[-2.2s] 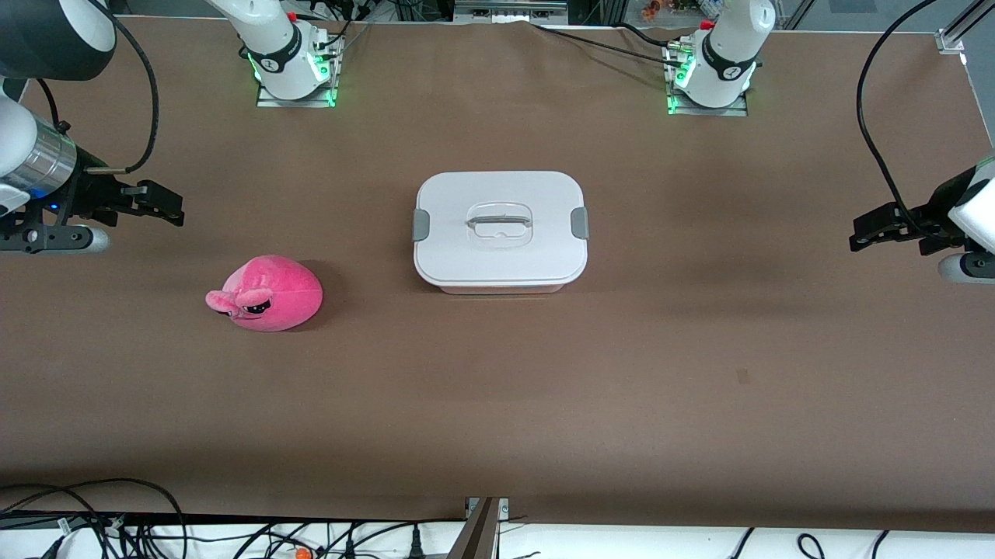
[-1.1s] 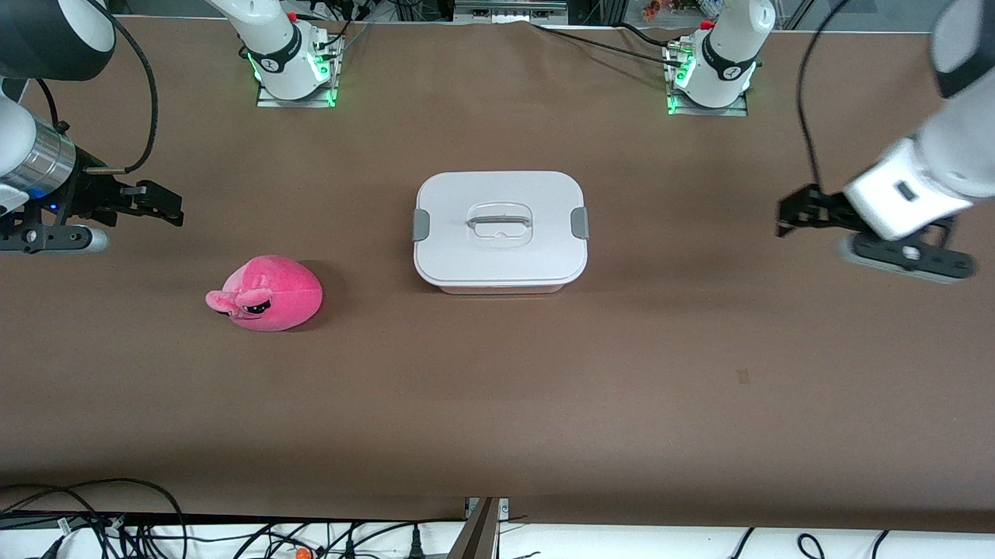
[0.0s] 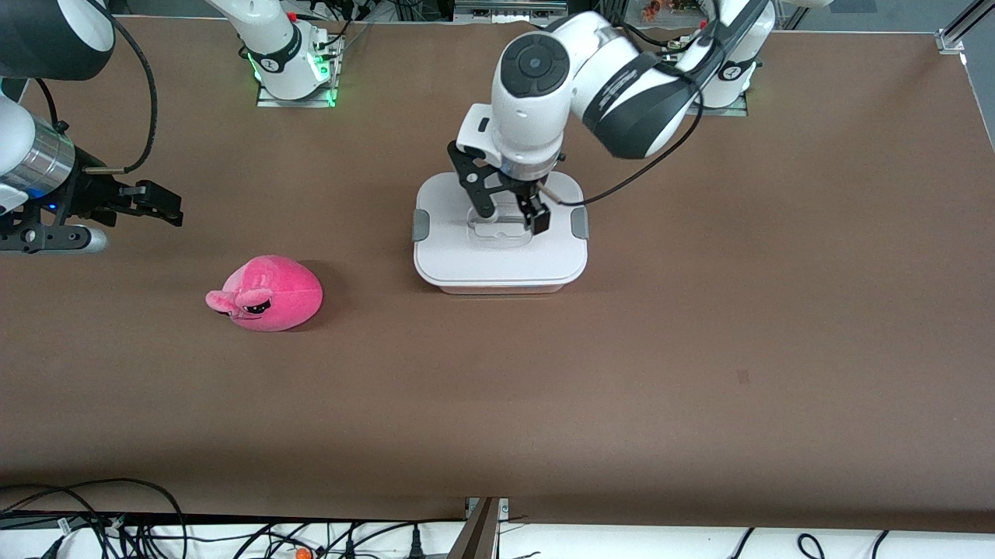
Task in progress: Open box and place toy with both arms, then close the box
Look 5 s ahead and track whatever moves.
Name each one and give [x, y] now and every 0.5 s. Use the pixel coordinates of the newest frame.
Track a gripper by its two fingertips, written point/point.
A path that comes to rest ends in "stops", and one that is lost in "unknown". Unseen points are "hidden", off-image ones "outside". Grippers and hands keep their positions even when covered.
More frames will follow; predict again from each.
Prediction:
white box lid with handle: [499, 228] [499, 228] [499, 228] [499, 228] [499, 228] [499, 228] [503, 230] [547, 228] [679, 244] [816, 260] [864, 261]
pink plush toy: [267, 293] [267, 293] [267, 293] [267, 293] [267, 293] [267, 293] [267, 293] [267, 293] [264, 288] [261, 283] [287, 247]
robot's left gripper: [508, 182]/[531, 225] [493, 190]/[499, 232] [498, 195]/[502, 236] [499, 203]/[503, 232] [501, 219]/[501, 222] [501, 219]/[501, 222] [502, 218]/[502, 222] [544, 216]/[544, 219] [692, 237]/[693, 241] [830, 253]/[831, 257] [878, 253]/[879, 258]
robot's right gripper: [116, 220]/[177, 220] [116, 220]/[177, 220] [116, 220]/[177, 220] [116, 220]/[177, 220] [116, 222]/[176, 222] [179, 272]/[229, 270] [217, 279]/[261, 277] [226, 290]/[267, 289] [244, 299]/[263, 298] [242, 287]/[248, 286] [259, 252]/[264, 251]

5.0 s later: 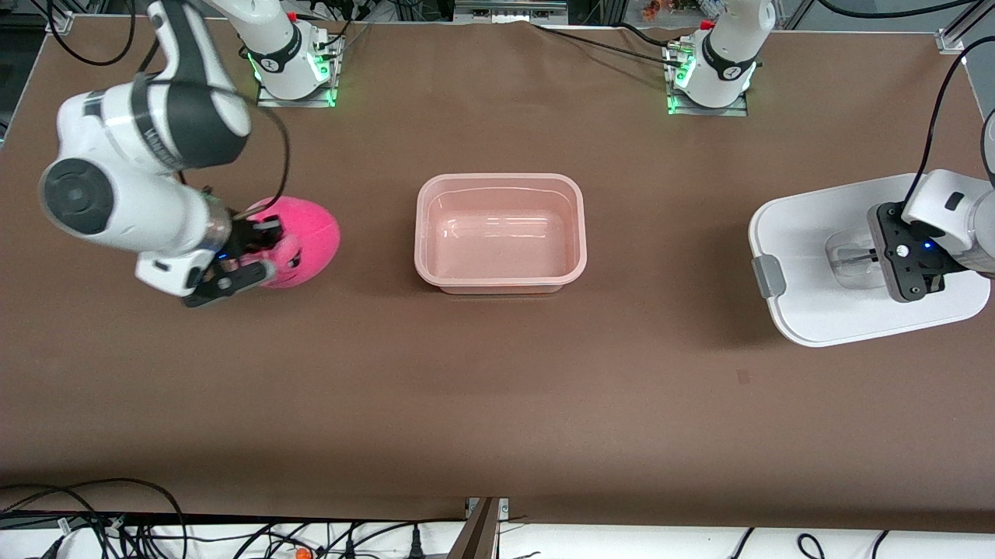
white box lid with handle: [868, 261] [871, 259] [871, 259] [871, 259] [871, 259] [871, 259] [871, 259] [842, 259] [775, 257] [613, 246] [517, 235]
pink plush toy: [289, 244] [360, 233] [423, 230] [452, 227] [462, 235] [474, 241] [493, 242] [505, 242] [512, 242] [512, 242] hidden
robot's left gripper: [879, 253]/[881, 257] [883, 253]/[884, 257] [882, 253]/[883, 257] [883, 253]/[884, 257] [883, 253]/[884, 257] [883, 253]/[884, 257] [883, 253]/[884, 257] [881, 253]/[882, 257] [788, 251]/[789, 255] [610, 239]/[610, 242] [518, 225]/[518, 228]
robot's right gripper: [266, 248]/[271, 247] [354, 221]/[357, 217] [433, 217]/[434, 213] [465, 215]/[466, 211] [473, 228]/[473, 224] [479, 243]/[481, 235] [503, 255]/[516, 222] [420, 285]/[451, 246] [240, 249]/[295, 216] [166, 166]/[226, 153] [110, 178]/[170, 173]

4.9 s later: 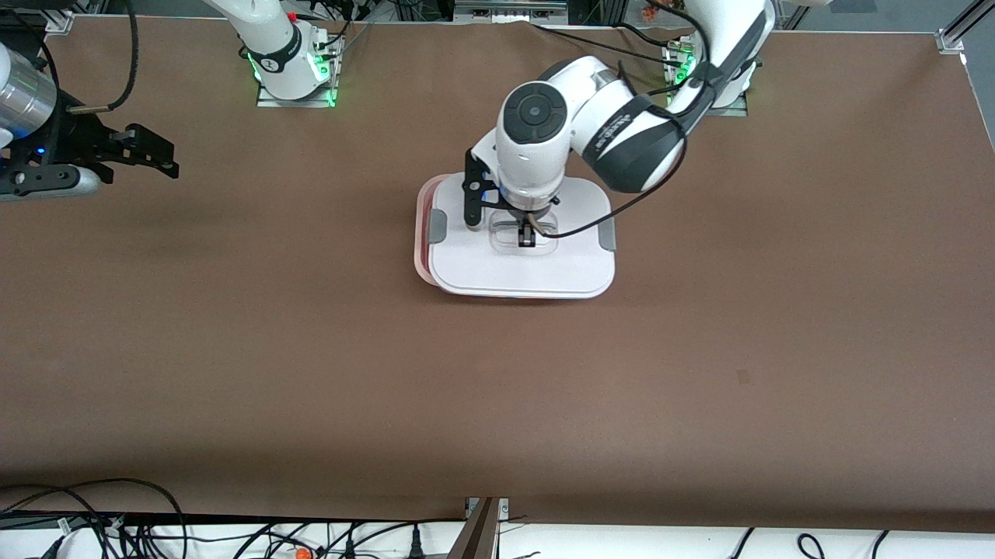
white box lid with handle: [521, 236] [505, 232] stops
robot's left gripper: [527, 226]/[527, 230] [505, 222]/[505, 225] [501, 221]/[502, 224] [501, 218]/[501, 222] [501, 219]/[501, 222] [501, 220]/[501, 223] [503, 220]/[503, 228] [505, 216]/[510, 252] [541, 235]/[556, 281] [619, 275]/[650, 322] [733, 278]/[786, 323]

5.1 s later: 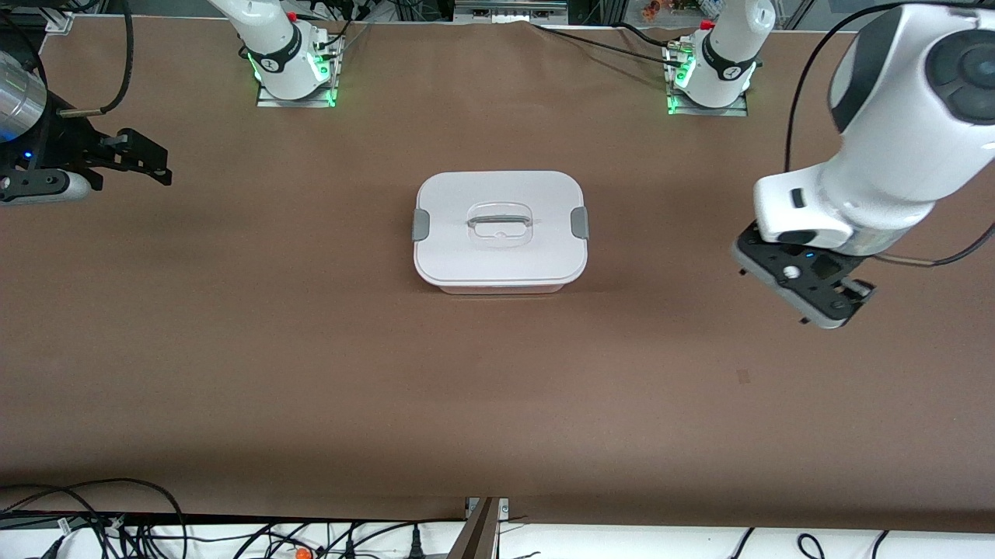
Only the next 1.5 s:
robot's left gripper: [752, 271]/[810, 315] [848, 242]/[914, 274] [839, 229]/[905, 244] [844, 202]/[910, 214]

